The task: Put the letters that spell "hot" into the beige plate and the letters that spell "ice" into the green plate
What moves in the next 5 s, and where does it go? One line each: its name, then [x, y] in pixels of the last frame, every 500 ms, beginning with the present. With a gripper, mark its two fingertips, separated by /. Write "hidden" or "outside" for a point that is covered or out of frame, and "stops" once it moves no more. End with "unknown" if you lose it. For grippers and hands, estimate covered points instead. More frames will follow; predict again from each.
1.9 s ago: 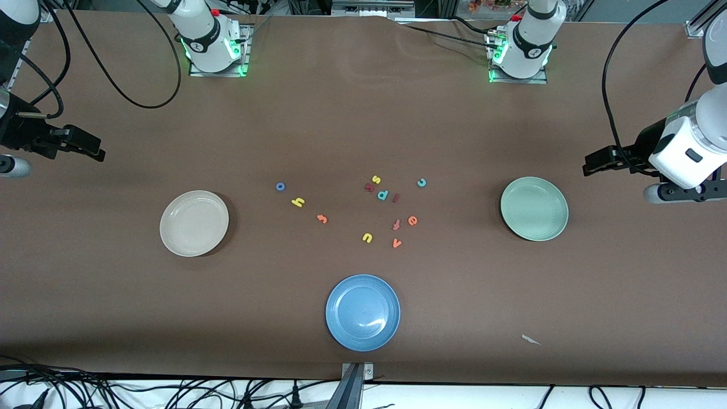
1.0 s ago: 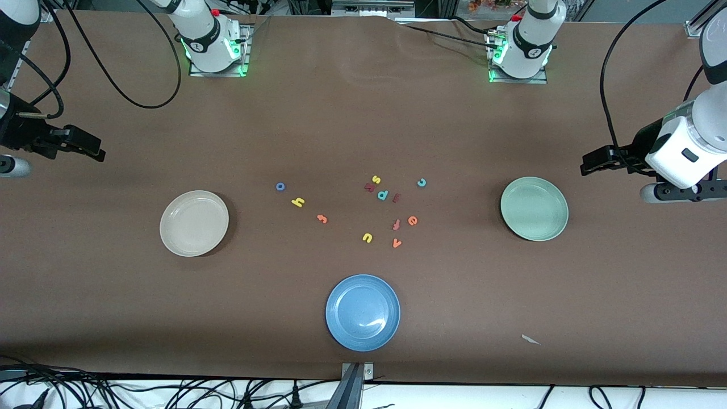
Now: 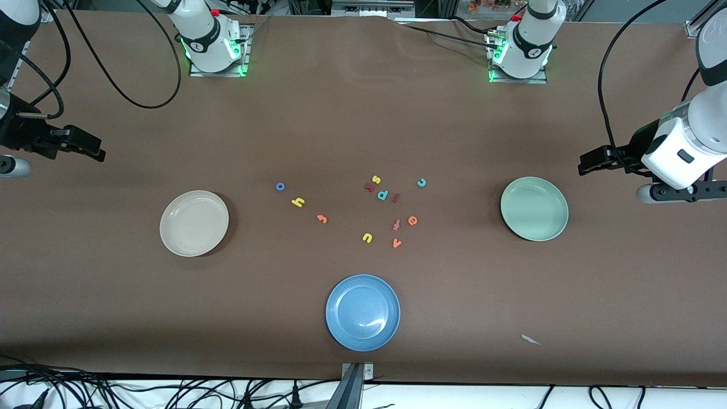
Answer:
robot's left gripper: [581, 170]/[623, 168] [581, 170]/[623, 168] [577, 170]/[620, 168] [523, 168]/[563, 166] [447, 177]/[482, 171] [410, 176]/[439, 169] [411, 176]/[435, 171] [410, 183]/[431, 176] [412, 183]/[427, 177] stops
robot's right gripper: [58, 155]/[102, 158] [58, 155]/[102, 158] [58, 156]/[102, 157] [58, 156]/[102, 157] [63, 157]/[107, 159] [74, 162]/[117, 162] [80, 168]/[123, 164] [125, 186]/[165, 180] [186, 198]/[221, 194] [221, 194]/[254, 192] [246, 192]/[276, 190]

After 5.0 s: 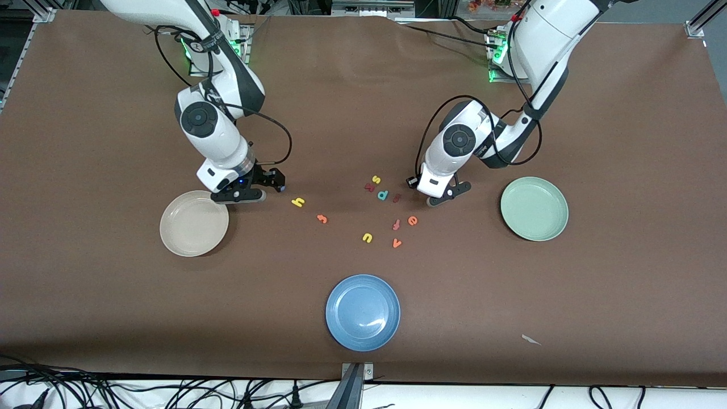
blue letter o: [281, 186] hidden hidden hidden hidden hidden hidden hidden hidden [214, 211] [214, 211]
robot's left gripper: [415, 186]/[425, 181] [417, 185]/[424, 182] [438, 190]/[446, 186] [488, 196]/[497, 194] [523, 197]/[531, 196] [513, 194]/[531, 194] [479, 194]/[509, 187] [430, 215]/[452, 199] [411, 226]/[429, 208] [406, 227]/[425, 211] [407, 228]/[425, 214]
robot's right gripper: [247, 192]/[277, 190] [260, 187]/[288, 183] [265, 188]/[293, 184] [268, 189]/[293, 186] [270, 189]/[292, 186] [278, 189]/[287, 188] [265, 192]/[274, 190] [213, 202]/[223, 199] [190, 212]/[209, 205] [199, 209]/[229, 202] [243, 206]/[273, 203]

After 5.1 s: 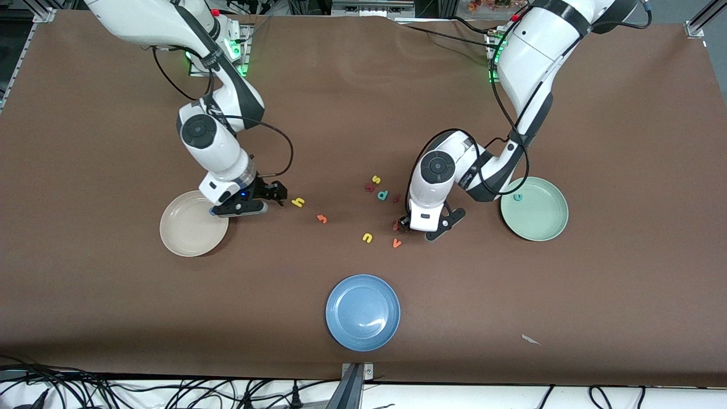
yellow letter h: [298, 202] [298, 202] [298, 202] hidden hidden hidden hidden hidden hidden [207, 227] hidden
robot's left gripper: [406, 228]/[424, 214] [403, 224]/[419, 213] [405, 224]/[419, 214] [408, 223]/[416, 217] [409, 223]/[416, 218] [432, 220]/[440, 215] [495, 206]/[505, 203] [533, 206]/[543, 205] [526, 206]/[547, 205] [466, 195]/[496, 185] [401, 204]/[425, 191]
robot's right gripper: [251, 207]/[280, 204] [273, 204]/[302, 202] [281, 200]/[308, 198] [283, 200]/[309, 198] [285, 201]/[307, 199] [287, 201]/[306, 200] [290, 202]/[302, 201] [275, 210]/[288, 209] [203, 227]/[217, 224] [185, 228]/[205, 224] [186, 227]/[216, 222]

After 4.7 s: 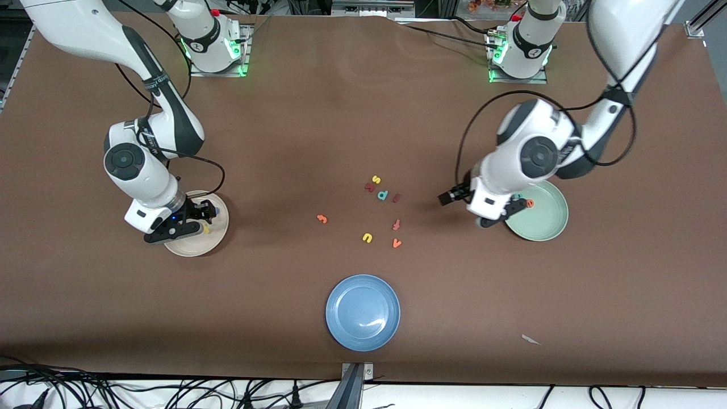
robot's left gripper: [442, 200]/[469, 186] [398, 203]/[421, 192] [393, 202]/[408, 196] [392, 210]/[407, 203] [388, 207]/[404, 200] [389, 208]/[405, 201] [391, 207]/[402, 203] [390, 208]/[401, 204] [390, 209]/[401, 204] [392, 207]/[403, 203] [390, 201]/[402, 197]
robot's right gripper: [181, 229]/[208, 222] [204, 225]/[233, 221] [261, 224]/[290, 222] [287, 226]/[315, 226] [299, 223]/[325, 226] [300, 221]/[325, 226] [304, 219]/[330, 224] [307, 220]/[328, 225] [312, 223]/[325, 225] stops

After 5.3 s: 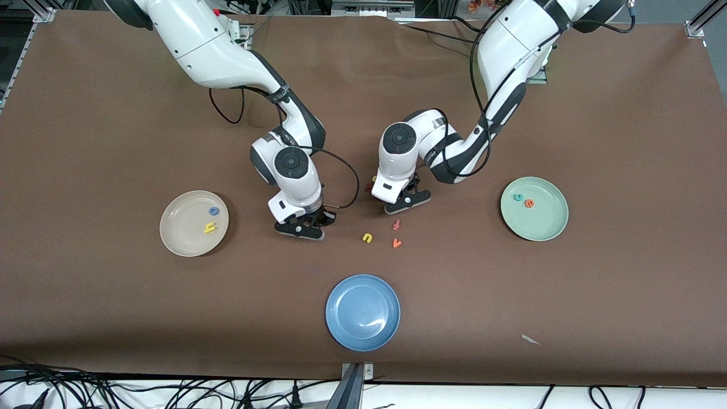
orange letter t: hidden hidden hidden [321, 218] hidden hidden hidden hidden hidden [178, 225] [178, 225]
robot's left gripper: [388, 198]/[399, 194] [393, 203]/[404, 198] [392, 201]/[402, 197] [395, 201]/[401, 199] [397, 201]/[400, 200] [419, 201]/[422, 200] [494, 197]/[498, 196] [567, 201]/[571, 201] [554, 208]/[558, 208] [557, 213]/[583, 214] [593, 200]/[631, 199]
robot's right gripper: [315, 226]/[318, 226] [305, 225]/[322, 228] [308, 219]/[330, 224] [310, 217]/[329, 221] [314, 219]/[325, 221] [306, 220]/[316, 222] [236, 226]/[248, 226] [184, 219]/[198, 217] [173, 218]/[206, 213] [164, 214]/[199, 211] [104, 188]/[144, 183]

